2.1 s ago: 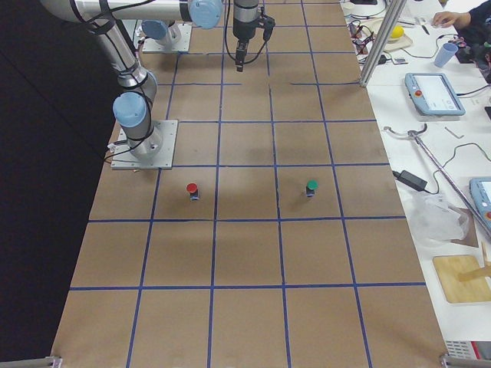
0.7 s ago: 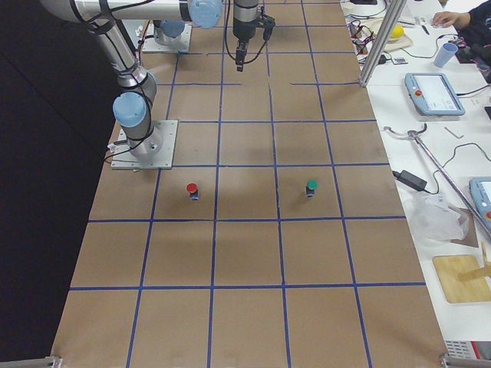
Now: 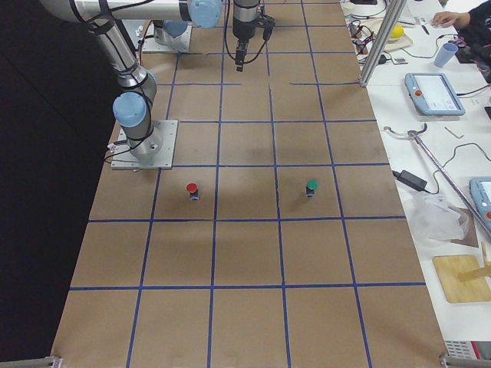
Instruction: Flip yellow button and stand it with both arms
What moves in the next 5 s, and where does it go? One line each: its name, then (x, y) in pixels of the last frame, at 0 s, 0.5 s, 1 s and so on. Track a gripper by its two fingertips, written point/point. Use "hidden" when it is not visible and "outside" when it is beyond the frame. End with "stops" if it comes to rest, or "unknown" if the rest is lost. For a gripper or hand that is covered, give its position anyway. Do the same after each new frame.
robot's left gripper: (249, 10)/(252, 17) (250, 14)/(252, 18) (254, 22)/(256, 24) (259, 41)/(262, 39) (262, 33)/(266, 28) (265, 19)/(270, 13) (263, 18)/(268, 11) (260, 19)/(265, 12) stops
robot's right gripper: (244, 56)/(240, 71) (244, 56)/(240, 71) (244, 56)/(240, 71) (245, 56)/(241, 71) (245, 54)/(241, 70) (256, 43)/(246, 60) (269, 23)/(254, 42) (276, 13)/(260, 33) (280, 15)/(264, 33) (281, 14)/(264, 31) (279, 14)/(262, 29)

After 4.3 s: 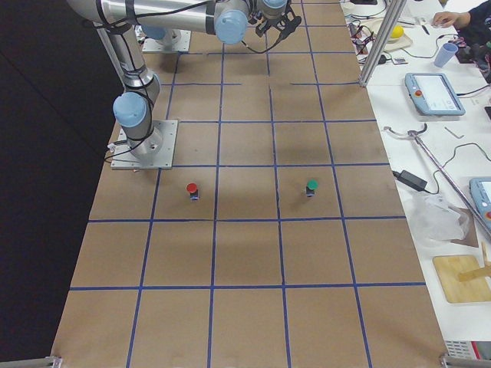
yellow push button: hidden hidden hidden hidden hidden hidden (269, 67) (267, 92) (264, 122) (262, 149) (261, 172)
robot's left gripper: (259, 18)/(264, 11) (259, 18)/(264, 11) (259, 19)/(264, 11) (259, 19)/(264, 11) (259, 19)/(265, 10) (258, 22)/(269, 2) (263, 23)/(274, 7) (268, 15)/(278, 12) outside/(259, 5) outside outside
robot's right gripper: (281, 15)/(264, 32) (280, 13)/(264, 29) (278, 15)/(261, 29) (275, 16)/(260, 28) (271, 19)/(263, 25) (275, 21)/(267, 28) (284, 46)/(277, 55) (274, 80)/(275, 90) (269, 116)/(274, 124) (260, 147)/(267, 153) (262, 170)/(270, 175)

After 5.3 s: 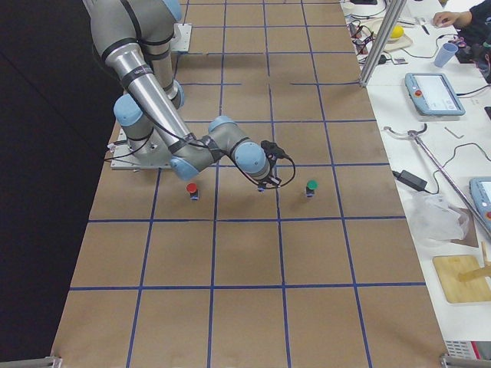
robot's right gripper: (262, 176)/(271, 181) (258, 180)/(266, 185) (258, 179)/(266, 184) (255, 177)/(268, 186) (253, 171)/(270, 186) (252, 133)/(262, 153) (254, 71)/(254, 90) (245, 46)/(240, 62) (245, 48)/(239, 62) stops

